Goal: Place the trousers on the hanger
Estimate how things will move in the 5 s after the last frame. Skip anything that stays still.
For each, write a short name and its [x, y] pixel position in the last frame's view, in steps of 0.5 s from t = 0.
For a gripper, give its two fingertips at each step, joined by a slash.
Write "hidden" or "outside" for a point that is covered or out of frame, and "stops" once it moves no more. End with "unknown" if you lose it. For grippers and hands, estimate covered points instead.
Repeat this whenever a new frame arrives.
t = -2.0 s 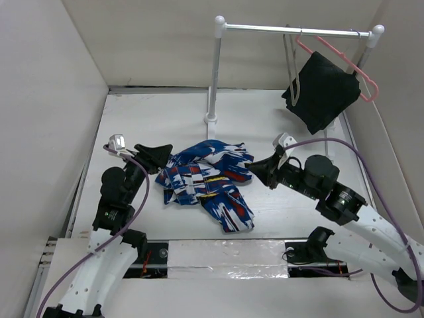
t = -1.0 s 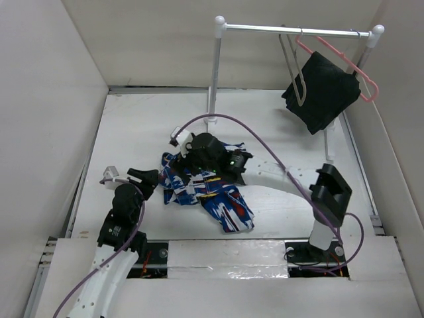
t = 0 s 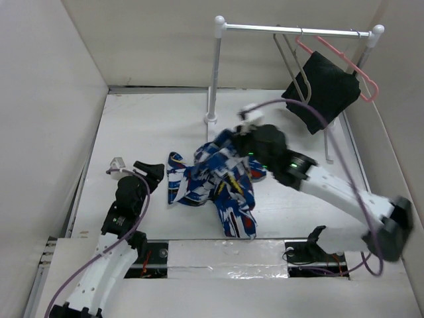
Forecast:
blue patterned trousers: [220, 182] [246, 189] [257, 192] [257, 192] [257, 192] [211, 213] [243, 203] [254, 202] [250, 199] stops
robot's left gripper: [153, 174]/[162, 165] [170, 177]/[182, 170] [177, 176]/[191, 171] [186, 172]/[195, 169] [188, 172]/[189, 172] [152, 158]/[153, 157] [149, 161]/[151, 160] [155, 155]/[156, 154] [153, 129]/[154, 127] [136, 133]/[151, 123] [122, 164]/[132, 149]
robot's right gripper: [232, 136]/[232, 136] [309, 156]/[323, 164] [269, 158]/[276, 157] [260, 179]/[276, 176] [274, 178]/[274, 178] [227, 202]/[227, 202] [300, 155]/[300, 155] [324, 143]/[342, 154] [270, 157]/[270, 157] [241, 179]/[245, 176] [239, 177]/[241, 176]

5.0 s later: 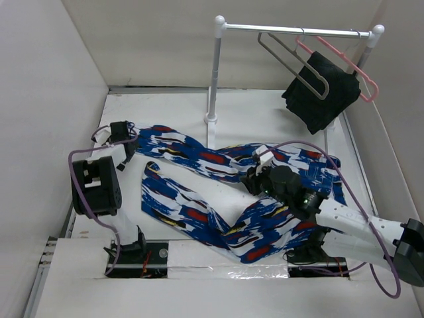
blue patterned trousers: [249, 197] [248, 197] [245, 196] [242, 195] [242, 195] [242, 195] [245, 193] [253, 186] stops
robot's left gripper: [122, 164]/[132, 149] [126, 153]/[130, 147] [120, 151]/[120, 149] [121, 141]/[123, 137] [199, 149]/[204, 148] [190, 153]/[197, 152] [187, 157]/[195, 156] [168, 159]/[178, 155] [153, 179]/[164, 169] [136, 181]/[145, 169] [149, 176]/[151, 175]
robot's right gripper: [239, 177]/[241, 176] [244, 173]/[251, 169] [259, 168]/[264, 166] [285, 160]/[289, 160] [323, 161]/[333, 170] [330, 156]/[338, 163] [337, 144]/[337, 144] [329, 122]/[342, 135] [301, 155]/[301, 155] [259, 179]/[260, 179] [246, 186]/[250, 184]

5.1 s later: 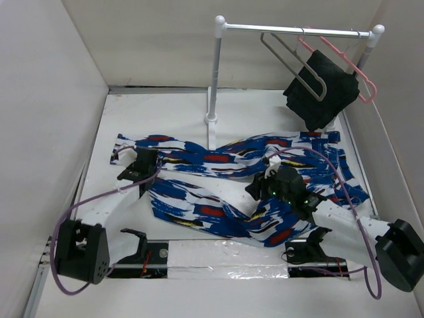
blue patterned trousers: [255, 184] [252, 179] [254, 179] [256, 180] [256, 180] [256, 181] [256, 180] [254, 178] [250, 176] stops
robot's left gripper: [147, 174]/[148, 172] [130, 157]/[132, 155] [201, 157]/[204, 155] [203, 168]/[213, 163] [171, 175]/[179, 169] [178, 184]/[186, 177] [179, 176]/[183, 173] [170, 167]/[172, 165] [152, 167]/[163, 157] [169, 162]/[175, 159] [173, 163]/[178, 160]
robot's right gripper: [245, 187]/[251, 184] [242, 186]/[255, 180] [248, 183]/[248, 183] [242, 179]/[243, 178] [237, 182]/[237, 182] [233, 187]/[234, 187] [227, 188]/[228, 188] [226, 190]/[226, 190] [225, 192]/[227, 191] [225, 193]/[225, 193] [229, 193]/[229, 193]

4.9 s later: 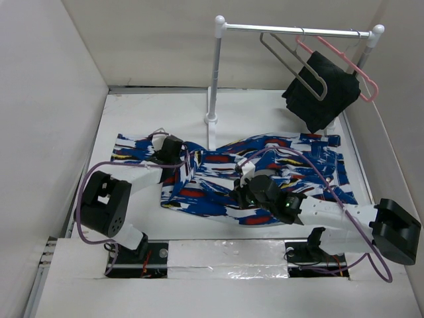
blue patterned trousers: [250, 176] [250, 176] [250, 176] [248, 174] [244, 175] [243, 178] [243, 179] [238, 182] [237, 182] stops
robot's left gripper: [173, 162]/[177, 161] [178, 163]/[183, 160] [178, 157]/[180, 156] [148, 148]/[150, 147] [99, 150]/[100, 148] [100, 160]/[101, 158] [107, 158]/[109, 157] [110, 158]/[112, 156] [109, 158]/[111, 156] [118, 153]/[120, 152] [106, 153]/[108, 152]
robot's right gripper: [229, 193]/[229, 193] [229, 194]/[229, 194] [227, 196]/[227, 196] [250, 180]/[250, 180] [245, 173]/[245, 173] [175, 142]/[189, 132] [175, 150]/[177, 149] [150, 147]/[161, 143] [188, 124]/[202, 116] [311, 162]/[311, 162] [299, 173]/[299, 173]

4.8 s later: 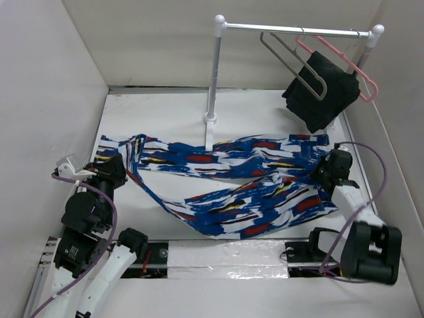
blue patterned trousers: [237, 182] [232, 176] [229, 173] [229, 173] [229, 173] [229, 176] [228, 177] [228, 173] [229, 166] [229, 163] [227, 159]
robot's left gripper: [117, 153]/[119, 152] [102, 154]/[104, 153] [106, 155]/[108, 154] [101, 159]/[104, 158] [97, 161]/[99, 160] [87, 165]/[88, 163] [70, 169]/[72, 167] [91, 153]/[93, 151] [100, 154]/[102, 152] [91, 150]/[93, 148] [91, 147]/[93, 145]
robot's right gripper: [309, 172]/[309, 172] [290, 158]/[290, 158] [305, 150]/[313, 155] [317, 181]/[323, 190] [315, 192]/[318, 199] [326, 186]/[326, 186] [353, 175]/[353, 175] [343, 160]/[343, 160] [330, 141]/[330, 141] [325, 133]/[325, 133] [317, 133]/[317, 133]

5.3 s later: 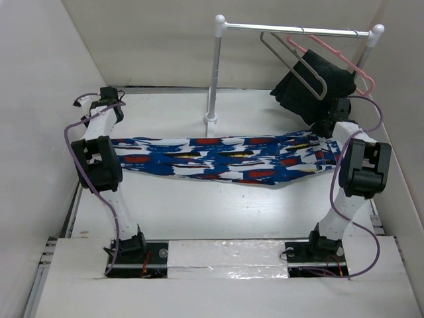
blue patterned trousers: [227, 158] [226, 160] [226, 160] [226, 160] [223, 159] [213, 161] [200, 160] [205, 155] [233, 157] [254, 164] [241, 172]
robot's left gripper: [92, 141]/[94, 140] [97, 136]/[100, 133] [101, 125]/[105, 121] [157, 116]/[160, 114] [184, 148]/[185, 147] [180, 163]/[182, 163] [198, 174]/[200, 174] [217, 188]/[219, 187] [266, 190]/[268, 190] [262, 195]/[264, 195] [173, 145]/[174, 144]
robot's right gripper: [313, 130]/[313, 131] [304, 128]/[316, 141] [312, 158]/[312, 159] [326, 163]/[334, 177] [326, 165]/[326, 165] [306, 161]/[306, 161] [263, 154]/[263, 154] [262, 125]/[262, 125] [304, 113]/[304, 113] [286, 110]/[286, 110] [223, 114]/[223, 114]

